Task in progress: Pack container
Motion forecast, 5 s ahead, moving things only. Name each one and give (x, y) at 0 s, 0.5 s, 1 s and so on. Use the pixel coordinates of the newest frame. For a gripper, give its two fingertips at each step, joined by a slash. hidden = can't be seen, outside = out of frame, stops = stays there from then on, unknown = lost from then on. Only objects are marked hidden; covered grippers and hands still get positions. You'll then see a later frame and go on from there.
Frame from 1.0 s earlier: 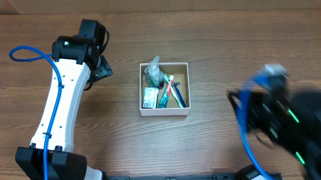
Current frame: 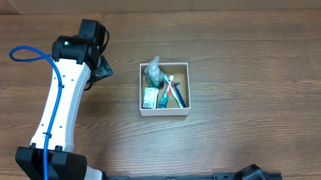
left gripper: (104, 77)/(96, 75) (104, 77)/(96, 75) (104, 77)/(96, 75) (104, 77)/(96, 75) (104, 77)/(96, 75) (104, 77)/(96, 75) (104, 77)/(96, 75) (96, 78)/(83, 77) (63, 81)/(30, 85) outside outside
right gripper: outside outside (239, 167)/(261, 140) (204, 125)/(226, 110) (202, 118)/(225, 106) (204, 115)/(229, 106) (211, 111)/(237, 105) (229, 103)/(255, 105) stops

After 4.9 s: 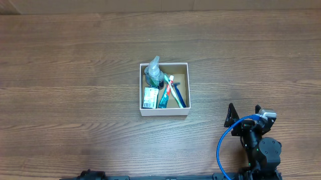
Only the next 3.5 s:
left gripper: outside (120, 111)/(88, 102) (117, 109)/(85, 103) (111, 105)/(81, 105) (109, 104)/(78, 106) stops

